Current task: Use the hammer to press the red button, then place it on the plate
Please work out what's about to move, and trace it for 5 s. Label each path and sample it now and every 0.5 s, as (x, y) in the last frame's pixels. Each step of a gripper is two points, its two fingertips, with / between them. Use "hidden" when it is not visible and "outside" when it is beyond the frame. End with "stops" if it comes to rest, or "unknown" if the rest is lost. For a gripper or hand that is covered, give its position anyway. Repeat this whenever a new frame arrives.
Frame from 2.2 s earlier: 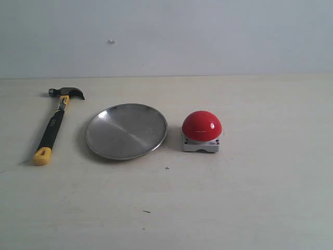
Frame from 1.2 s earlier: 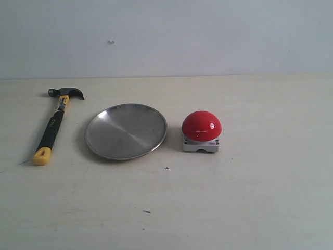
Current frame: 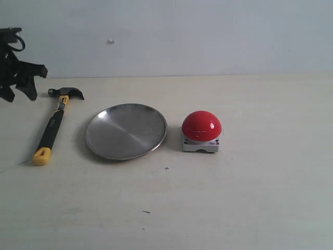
black and yellow claw hammer: (54, 124) (54, 124) (54, 124) (54, 124) (54, 124) (54, 124) (54, 124) (53, 124) (49, 123) (44, 121) (46, 117)
robot's left gripper: (14, 101)/(38, 100) (35, 84)/(56, 83) (42, 96)/(62, 94) (45, 100)/(65, 98) (55, 101)/(74, 101) (54, 104)/(73, 104) (54, 107)/(73, 107) (50, 109)/(69, 110) (57, 112)/(68, 113) (53, 110)/(65, 110) (56, 108)/(67, 108)

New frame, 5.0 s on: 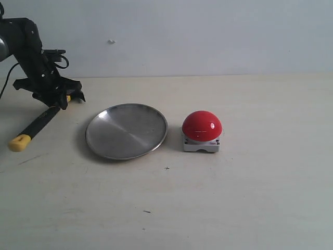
black and yellow claw hammer: (46, 117) (46, 124) (45, 131) (44, 134) (42, 120) (39, 108) (35, 128) (34, 154) (32, 131) (30, 113) (30, 113)
robot's left gripper: (56, 108)/(67, 108) (56, 120)/(68, 120) (56, 120)/(68, 120) (56, 120)/(67, 120) (54, 114)/(65, 114) (54, 107)/(65, 107) (50, 119)/(62, 119) (52, 142)/(63, 142) (49, 125)/(61, 124) (50, 119)/(62, 118) (51, 119)/(63, 118)

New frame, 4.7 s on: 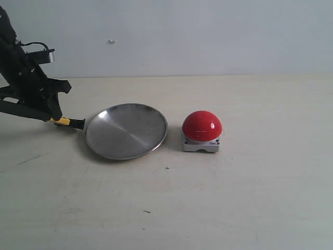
black and yellow claw hammer: (30, 113) (30, 113) (30, 113) (31, 113) (31, 113) (31, 113) (31, 113) (31, 113) (31, 113) (30, 118) (28, 121)
robot's right gripper: outside outside outside (240, 66)/(241, 66) (148, 101)/(148, 101) (122, 100)/(123, 100) (93, 85)/(97, 85) (76, 114)/(84, 96) (66, 70)/(86, 80) (62, 101)/(83, 100) (44, 144)/(64, 124)

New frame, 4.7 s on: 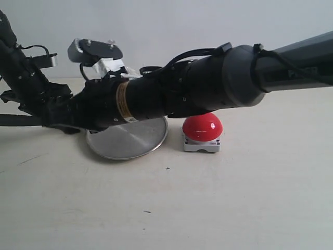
robot's right gripper: (45, 113)/(68, 111) (44, 158)/(53, 127) (30, 154)/(28, 120) (13, 149)/(13, 114) (7, 140)/(11, 104) (4, 136)/(9, 101) outside outside outside/(4, 107) outside outside

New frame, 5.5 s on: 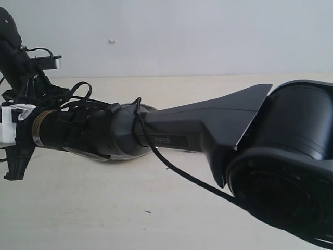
black and yellow claw hammer: hidden hidden hidden hidden hidden hidden hidden hidden hidden (32, 105) (42, 107)
robot's left gripper: (54, 124)/(65, 124) (53, 127)/(64, 128) (53, 127)/(65, 128) (51, 127)/(67, 128) (49, 127)/(67, 128) (44, 136)/(63, 137) (49, 136)/(60, 137) (47, 135)/(58, 137) (45, 130)/(57, 132) (46, 113)/(57, 114) (58, 114)/(70, 112)
robot's right gripper: outside outside outside outside outside outside/(0, 124) outside/(0, 124) (17, 150)/(22, 125) (28, 138)/(40, 110) (62, 129)/(74, 115) (107, 132)/(120, 128)

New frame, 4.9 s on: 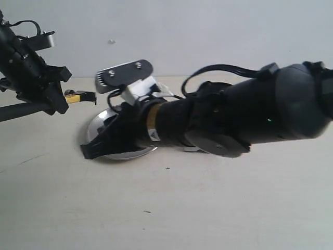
black and yellow claw hammer: (37, 106) (61, 110) (83, 109) (104, 97) (115, 91) (119, 88) (121, 87) (123, 86) (125, 88) (125, 97) (127, 99)
robot's left gripper: (57, 111)/(68, 109) (95, 106)/(107, 105) (113, 95)/(124, 93) (132, 80)/(142, 78) (141, 76)/(150, 73) (147, 71)/(155, 67) (151, 69)/(159, 64) (152, 69)/(160, 65) (154, 70)/(162, 66) (143, 71)/(154, 62) (138, 77)/(146, 70)
robot's right gripper: (95, 131)/(109, 125) (127, 125)/(129, 126) (116, 120)/(118, 121) (111, 107)/(135, 124) (108, 107)/(132, 124) (89, 96)/(115, 115) (86, 92)/(111, 112) (87, 95)/(107, 110) (87, 97)/(101, 108) (89, 115)/(100, 121) (90, 119)/(101, 124)

